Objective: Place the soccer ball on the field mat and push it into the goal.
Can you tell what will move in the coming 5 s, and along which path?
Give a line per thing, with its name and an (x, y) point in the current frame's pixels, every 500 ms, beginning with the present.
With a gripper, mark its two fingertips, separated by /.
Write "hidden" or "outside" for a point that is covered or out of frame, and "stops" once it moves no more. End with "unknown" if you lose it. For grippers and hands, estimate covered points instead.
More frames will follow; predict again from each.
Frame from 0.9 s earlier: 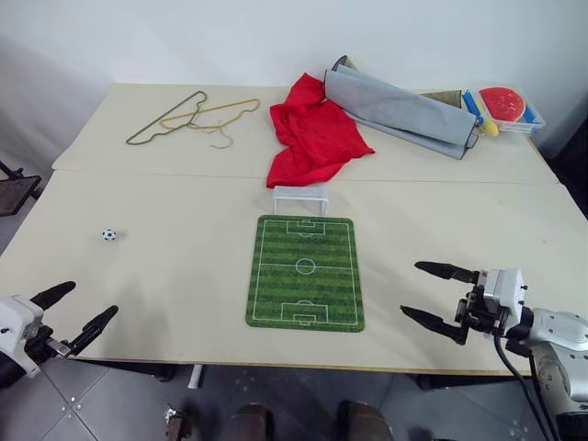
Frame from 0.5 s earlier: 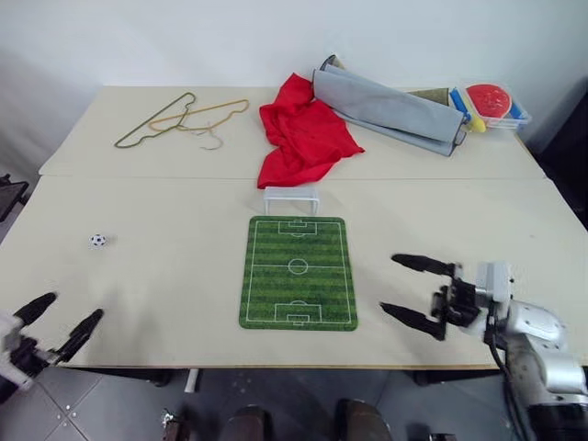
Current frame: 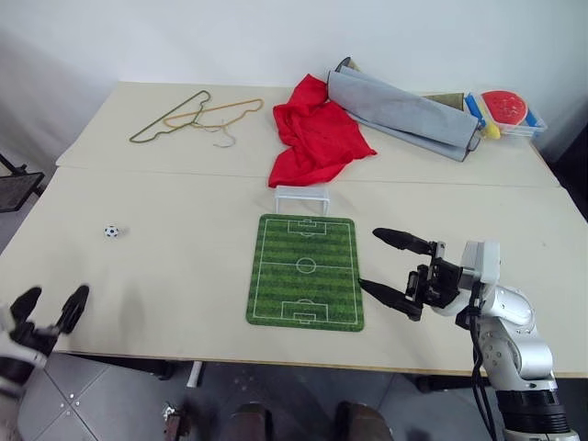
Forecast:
small soccer ball: (111, 232) (97, 240) (100, 239) (100, 235) (245, 283) (313, 312) (316, 307) stops
left gripper: (40, 289)/(87, 287) (80, 229)/(122, 229) (94, 235)/(117, 235) (98, 231)/(115, 233) (250, 275)/(252, 292) (315, 305)/(318, 321) (318, 299)/(320, 319) (311, 296)/(311, 326) (267, 300)/(266, 331) (277, 322)/(277, 339) (312, 323)/(314, 331)
right gripper: (373, 232)/(359, 280) (377, 257)/(366, 304) (378, 263)/(366, 310) (377, 256)/(363, 303) (411, 278)/(401, 333) (438, 289)/(425, 340) (436, 293)/(421, 345) (431, 291)/(416, 343) (422, 287)/(407, 337) (423, 285)/(411, 336) (431, 287)/(420, 338)

